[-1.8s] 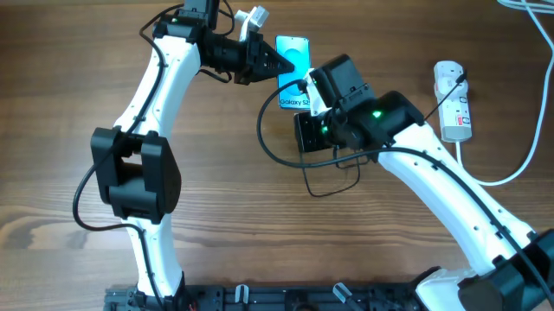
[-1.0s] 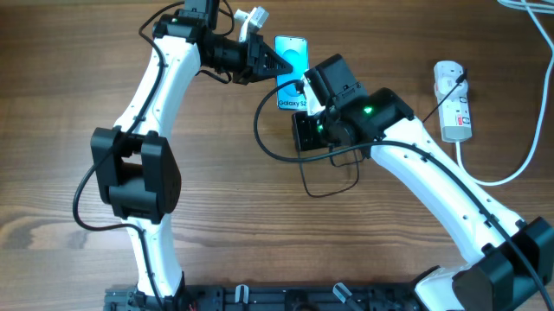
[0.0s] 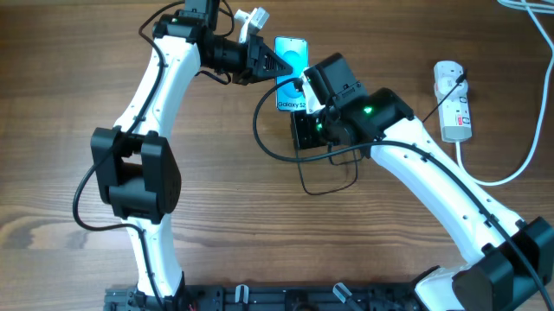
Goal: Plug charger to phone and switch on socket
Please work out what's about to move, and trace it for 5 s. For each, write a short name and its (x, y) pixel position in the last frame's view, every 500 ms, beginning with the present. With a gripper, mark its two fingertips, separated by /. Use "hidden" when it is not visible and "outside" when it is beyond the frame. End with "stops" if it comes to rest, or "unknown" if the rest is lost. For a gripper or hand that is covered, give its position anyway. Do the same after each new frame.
blue-screen Galaxy phone: (292, 73) (292, 73) (292, 73) (290, 74) (287, 74) (281, 80) (269, 97) (274, 113) (275, 119) (273, 120) (271, 121)
robot's left gripper: (290, 71)/(290, 71) (290, 71)/(290, 71) (290, 71)/(290, 70) (287, 70)/(288, 70) (286, 72)/(286, 72) (278, 78)/(279, 78) (269, 95)/(270, 94) (276, 113)/(276, 112) (276, 116)/(277, 116) (272, 116)/(273, 116) (269, 117)/(273, 116)
robot's right gripper: (295, 132)/(296, 132) (295, 132)/(295, 132) (295, 129)/(295, 129) (292, 126)/(294, 126) (291, 116)/(294, 116) (291, 127)/(309, 126) (283, 133)/(323, 132) stops

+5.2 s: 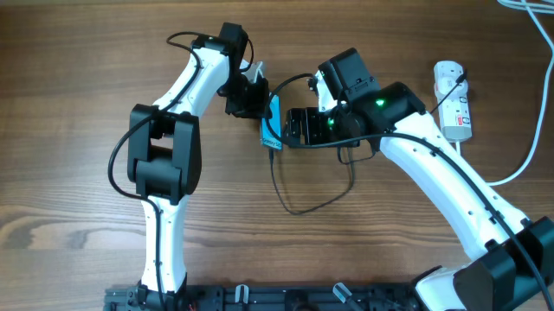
robot's left gripper: (267, 118)/(271, 117) (260, 120)/(268, 118) (254, 121)/(265, 119) (249, 122)/(264, 120) (243, 121)/(265, 118) (190, 62)/(241, 58) (174, 68)/(227, 62) stops
robot's right gripper: (284, 135)/(325, 135) (285, 137)/(325, 137) (284, 137)/(325, 137) (285, 137)/(325, 138) (293, 135)/(335, 138) (314, 128)/(358, 134) (418, 104)/(460, 126) (488, 82)/(523, 115) (480, 87)/(517, 114) (477, 97)/(515, 117) (470, 99)/(507, 118)

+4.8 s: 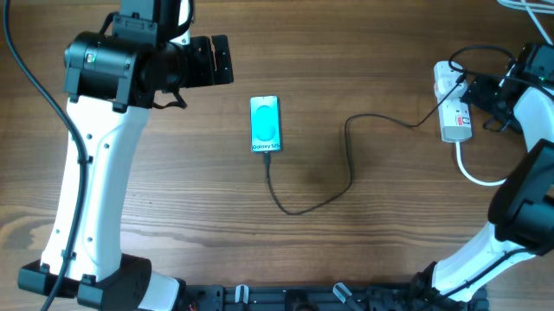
robot's right gripper: (471, 97)/(509, 116) (481, 98)/(517, 118) (472, 99)/(506, 120) (468, 97)/(502, 118) (466, 97)/(499, 117) (466, 99)/(499, 120) (463, 100)/(495, 121) (456, 104)/(486, 127) (467, 98)/(500, 125) (444, 86)/(487, 106) (429, 109)/(486, 116)

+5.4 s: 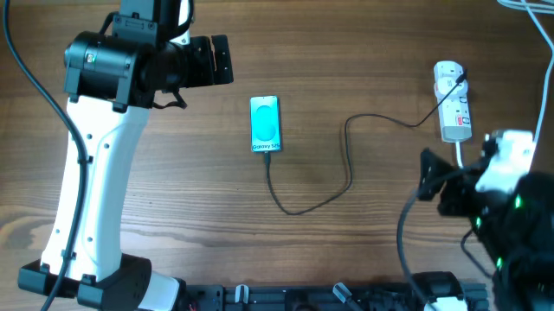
robot's right gripper: (425, 155)/(480, 159) (428, 189)/(484, 192) (427, 193)/(483, 197) (416, 187)/(471, 185) (376, 181)/(423, 159) (370, 177)/(417, 153) (375, 170)/(424, 148) (378, 166)/(428, 147) (373, 170)/(419, 154) (381, 166)/(428, 155) (387, 164)/(435, 155)

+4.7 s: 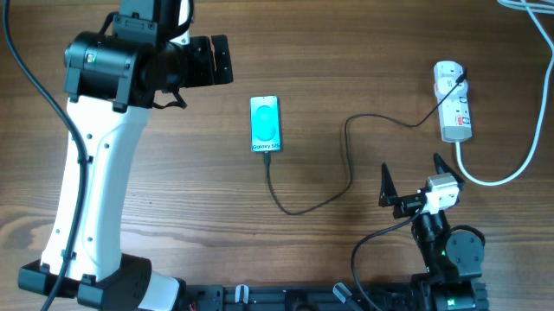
robot's left gripper: (173, 67)/(226, 62) (173, 67)/(226, 62) (173, 67)/(226, 62) (173, 67)/(226, 62) (173, 67)/(226, 62) (173, 68)/(226, 62) (172, 86)/(226, 81) (170, 130)/(222, 127) (161, 150)/(212, 147) (163, 180)/(211, 180) (153, 183)/(201, 181)

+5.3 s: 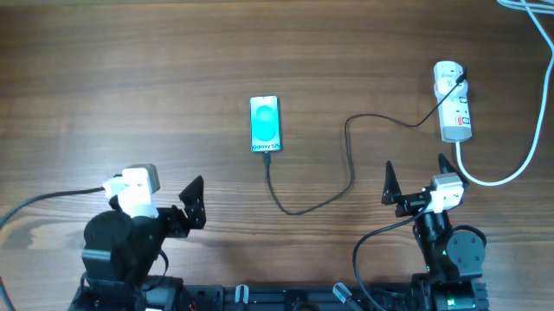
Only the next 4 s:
robot's left gripper: (153, 179)/(201, 178) (159, 167)/(204, 173) (157, 160)/(203, 168) (152, 153)/(199, 163) (148, 154)/(192, 158) (153, 165)/(195, 165) (147, 165)/(192, 165) stops

